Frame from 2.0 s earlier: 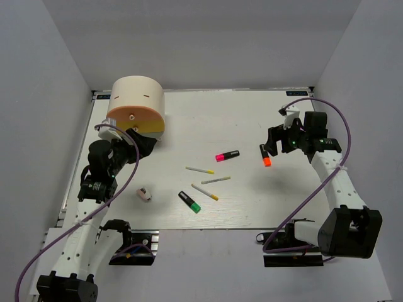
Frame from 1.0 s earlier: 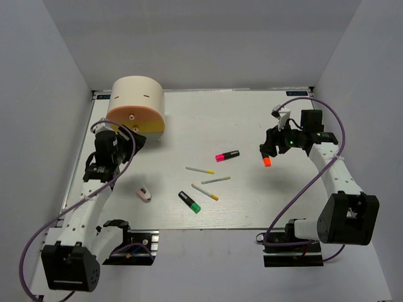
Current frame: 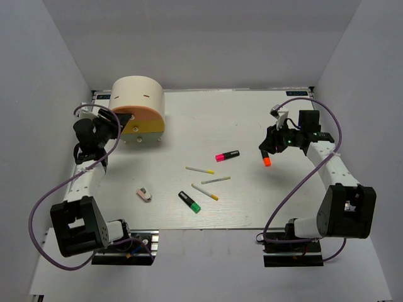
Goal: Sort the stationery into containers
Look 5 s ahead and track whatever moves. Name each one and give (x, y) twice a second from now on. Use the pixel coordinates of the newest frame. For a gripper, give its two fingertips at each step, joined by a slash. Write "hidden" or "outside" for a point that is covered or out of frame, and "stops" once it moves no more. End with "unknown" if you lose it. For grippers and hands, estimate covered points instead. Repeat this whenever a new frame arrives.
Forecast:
orange top drawer: (135, 112) (135, 112) (135, 112) (135, 112) (135, 114) (135, 120) stops
robot's left gripper: (126, 120)/(130, 114) (128, 121)/(131, 115) (129, 119)/(132, 114) (131, 117)/(132, 114) (132, 120)/(133, 117) (132, 128)/(134, 125) (132, 136)/(137, 126) (128, 140)/(138, 131) (122, 157)/(136, 148) (122, 163)/(136, 154) (122, 165)/(137, 156)
robot's right gripper: (259, 147)/(264, 143) (259, 147)/(264, 144) (259, 147)/(264, 144) (259, 147)/(264, 144) (259, 147)/(264, 144) (259, 147)/(264, 143) (258, 147)/(264, 143) (245, 156)/(247, 149) (212, 163)/(214, 155) (197, 172)/(199, 163) (198, 171)/(200, 163)

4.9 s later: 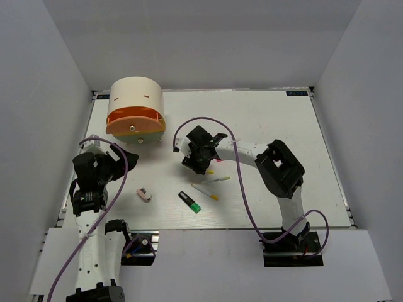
white pen with yellow ends: (200, 170) (202, 169) (186, 128) (152, 109) (140, 104) (139, 108) hidden hidden hidden hidden hidden
robot's left gripper: (122, 164)/(137, 155) (122, 164)/(137, 155) (123, 163)/(137, 154) (124, 164)/(138, 154) (125, 164)/(139, 155) (126, 164)/(139, 155) (126, 163)/(139, 153) (129, 158)/(140, 151) (150, 157)/(158, 154) (179, 163)/(188, 165) (204, 177)/(210, 180)
robot's right gripper: (197, 172)/(200, 163) (201, 170)/(201, 169) (186, 132)/(186, 131) (149, 105)/(150, 103) (137, 104)/(138, 103) (136, 107)/(137, 105) (136, 111)/(138, 104) (156, 95)/(156, 95) (216, 172)/(217, 163) (229, 168)/(233, 157) (248, 147)/(249, 147)

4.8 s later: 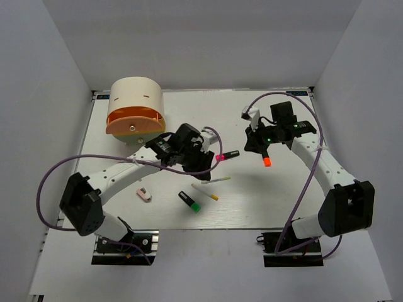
white pen with amber cap: (205, 192) (205, 192) (205, 192) (205, 192) (205, 191) (205, 193) (208, 182) (200, 150) (165, 113) (148, 106) (143, 110)
robot's left gripper: (202, 173)/(210, 178) (204, 182)/(212, 190) (204, 185)/(209, 196) (205, 184)/(210, 195) (203, 186)/(207, 197) (206, 192)/(207, 195) (209, 186)/(210, 188) (204, 146)/(206, 147) (163, 105)/(166, 105) (138, 94)/(140, 92) (130, 102)/(132, 100)
robot's right gripper: (244, 149)/(245, 149) (252, 146)/(253, 145) (254, 147)/(255, 147) (256, 148)/(257, 147) (257, 148)/(258, 147) (257, 148)/(258, 147) (257, 152)/(258, 151) (256, 154)/(257, 153) stops

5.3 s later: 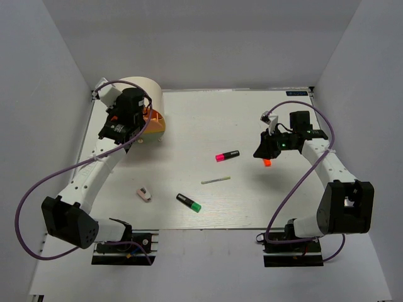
thin grey-green pen: (215, 180) (215, 180) (215, 180) (215, 180) (215, 180) (215, 180) (215, 180) (216, 178) (206, 159) (166, 118) (140, 105)
robot's left gripper: (128, 104)/(129, 102) (128, 104)/(129, 102) (127, 106)/(131, 101) (125, 108)/(133, 98) (131, 105)/(152, 96) (137, 162)/(155, 154) (139, 177)/(155, 165) (140, 177)/(156, 166) (144, 179)/(159, 168) (146, 178)/(161, 168) (147, 179)/(161, 168)
robot's right gripper: (254, 155)/(255, 153) (254, 155)/(255, 153) (254, 156)/(255, 154) (253, 156)/(256, 154) (242, 174)/(242, 160) (221, 181)/(217, 167) (215, 184)/(212, 174) (213, 178)/(213, 175) (209, 168)/(209, 168) (163, 107)/(163, 106) (136, 102)/(136, 101)

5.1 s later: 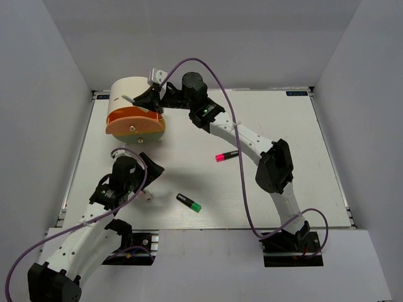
orange top drawer: (134, 121) (134, 121) (134, 121) (134, 121) (134, 121) (134, 121) (134, 119) (135, 116) stops
thin grey-green pen: (135, 103) (136, 112) hidden hidden hidden hidden hidden hidden hidden hidden hidden
robot's left gripper: (148, 179)/(162, 168) (149, 179)/(163, 168) (150, 179)/(164, 168) (148, 157)/(156, 153) (134, 148)/(145, 140) (129, 135)/(137, 126) (127, 132)/(134, 124) (128, 128)/(134, 119) (129, 126)/(136, 117) (129, 126)/(136, 116) (129, 129)/(134, 122)
robot's right gripper: (133, 100)/(133, 100) (133, 109)/(133, 108) (134, 113)/(136, 105) (165, 84)/(168, 77) (223, 119)/(223, 119) (240, 128)/(240, 128) (245, 129)/(245, 129) (246, 132)/(246, 131) (246, 135)/(247, 134) stops

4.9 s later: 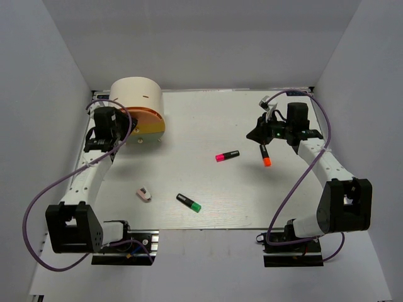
robot's left gripper: (129, 127)/(135, 120) (130, 136)/(138, 127) (131, 129)/(139, 121) (131, 139)/(141, 130) (135, 138)/(142, 133) (129, 134)/(136, 129) (129, 131)/(136, 126) (132, 128)/(136, 125) (134, 129)/(137, 127) (133, 138)/(137, 136) (129, 146)/(141, 137)
robot's right gripper: (247, 135)/(248, 135) (247, 137)/(248, 136) (247, 139)/(248, 138) (248, 140)/(248, 139) (248, 140)/(249, 139) (248, 140)/(249, 139) (249, 141)/(250, 140) (249, 142)/(250, 141) (249, 143)/(250, 142) (248, 143)/(249, 142) (243, 151)/(249, 142)

